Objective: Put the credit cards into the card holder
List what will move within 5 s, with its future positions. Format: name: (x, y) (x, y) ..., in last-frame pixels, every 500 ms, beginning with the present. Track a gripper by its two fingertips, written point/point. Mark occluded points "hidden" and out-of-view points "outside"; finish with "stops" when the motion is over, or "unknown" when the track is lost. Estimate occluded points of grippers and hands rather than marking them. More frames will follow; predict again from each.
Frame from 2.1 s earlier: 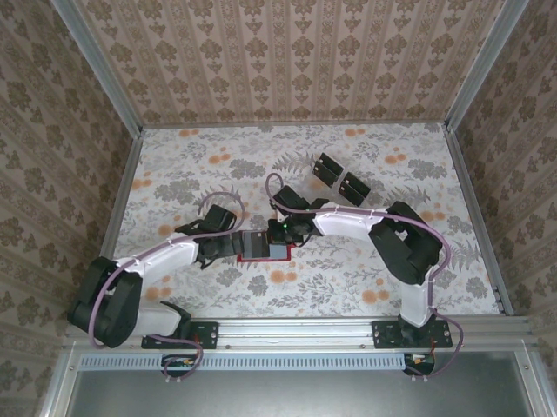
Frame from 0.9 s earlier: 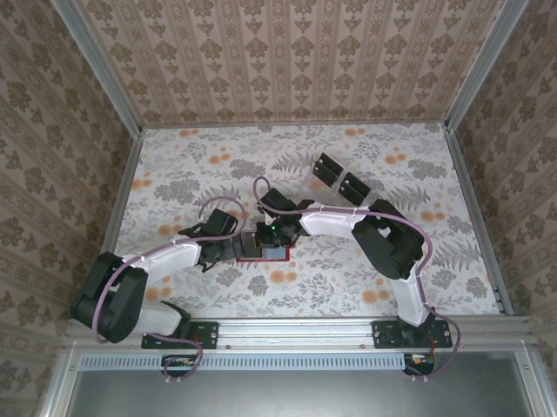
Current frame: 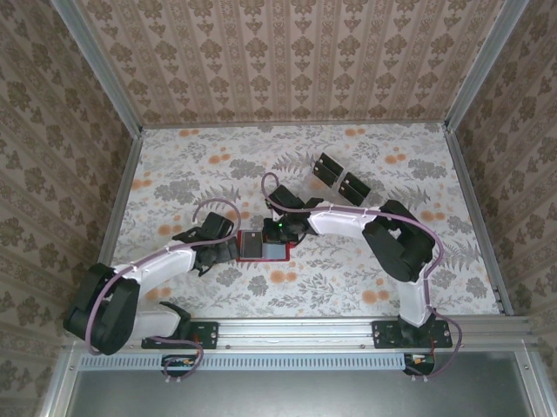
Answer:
robot's left gripper: (200, 256)/(230, 249) (200, 257)/(229, 250) (201, 257)/(230, 250) (202, 254)/(232, 246) (205, 239)/(235, 231) (207, 242)/(236, 234) (221, 239)/(248, 232) (228, 238)/(254, 231) (224, 242)/(250, 235) (225, 241)/(251, 234) (235, 230)/(259, 223)
robot's right gripper: (266, 240)/(266, 240) (263, 245)/(263, 245) (256, 245)/(256, 245) (255, 234)/(266, 234) (283, 235)/(299, 232) (293, 235)/(294, 235) (300, 240)/(300, 240) (295, 240)/(295, 240) stops

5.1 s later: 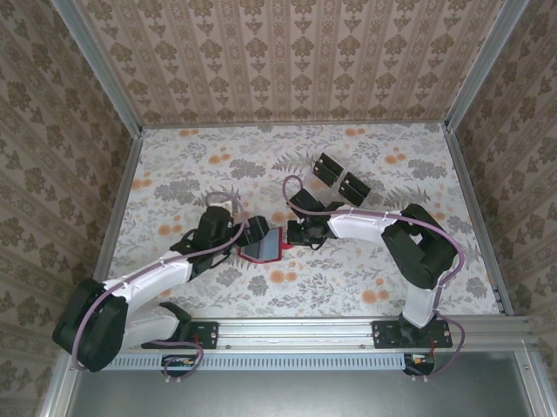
red card holder: (261, 245) (265, 243) (268, 242) (269, 241) (263, 242) (266, 241) (270, 241) stops
black credit card: (251, 245) (258, 243) (266, 241) (272, 240) (269, 241) (270, 241) (271, 241) hidden hidden hidden hidden
robot's left gripper: (241, 231)/(265, 223) (266, 223)/(290, 219) (280, 225)/(305, 221) (267, 201)/(292, 195) (212, 243)/(240, 233) (235, 236)/(260, 227) (269, 226)/(294, 222) (271, 230)/(296, 226) (268, 232)/(294, 228) (243, 215)/(272, 211) (217, 242)/(247, 238)
robot's right gripper: (294, 239)/(294, 239) (299, 235)/(299, 235) (306, 236)/(306, 236) (301, 236)/(301, 236) (301, 236)/(301, 236) (301, 236)/(301, 236) (301, 236)/(301, 236) (308, 229)/(317, 230) (316, 232)/(325, 234) (301, 223)/(308, 224) (279, 223)/(279, 223)

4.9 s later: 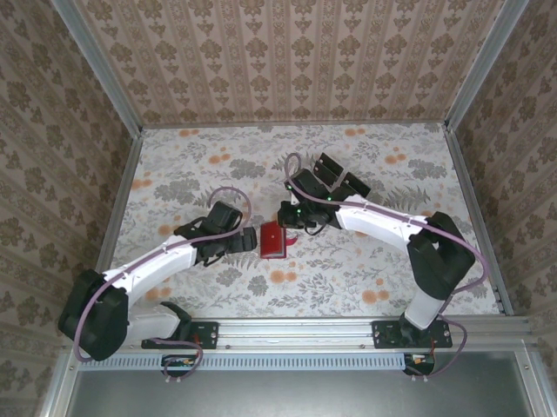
robot's left gripper: (219, 242)/(249, 238) (216, 241)/(245, 236) (218, 242)/(247, 239) (226, 235)/(255, 233) (236, 229)/(264, 229) stops
robot's right gripper: (280, 221)/(281, 221) (277, 237)/(277, 237) (277, 244)/(277, 244) (279, 246)/(279, 246) (279, 246)/(279, 246) (279, 246)/(279, 246) (283, 231)/(291, 232) (301, 229)/(307, 229) (296, 232)/(302, 232) (295, 234)/(299, 234) (295, 234)/(295, 234)

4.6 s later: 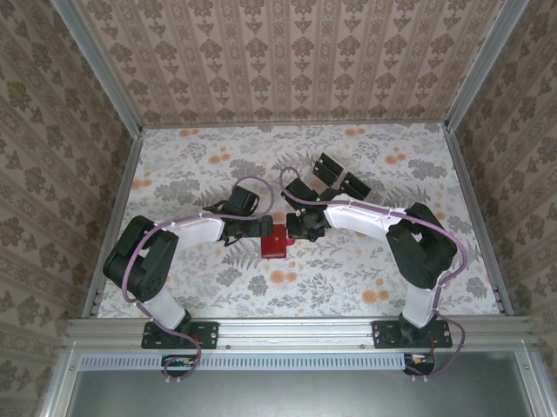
robot's right gripper: (294, 234)/(299, 234) (294, 234)/(294, 234) (283, 232)/(283, 232) (277, 235)/(277, 235) (275, 238)/(275, 238) (275, 239)/(275, 239) (275, 240)/(275, 240) (275, 239)/(275, 239) (275, 238)/(275, 238) (276, 236)/(276, 236) (275, 232)/(275, 232)

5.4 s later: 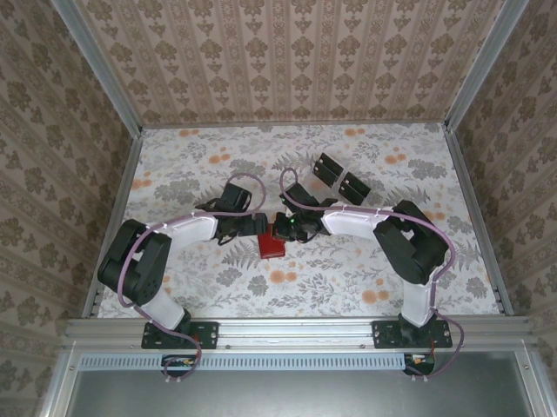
robot's left gripper: (233, 228)/(261, 225) (233, 229)/(261, 226) (233, 229)/(261, 225) (233, 229)/(261, 225) (232, 227)/(259, 223) (218, 201)/(246, 194) (181, 175)/(211, 167) (161, 201)/(193, 197) (162, 203)/(193, 200) (165, 200)/(196, 198) (169, 198)/(198, 197)
robot's right gripper: (275, 235)/(275, 235) (272, 235)/(272, 235) (271, 236)/(271, 236) (271, 236)/(271, 236) (267, 230)/(279, 234) (268, 199)/(285, 205) (331, 176)/(356, 186) (389, 182)/(419, 196) (398, 185)/(428, 196) (384, 194)/(414, 199) (374, 193)/(404, 194)

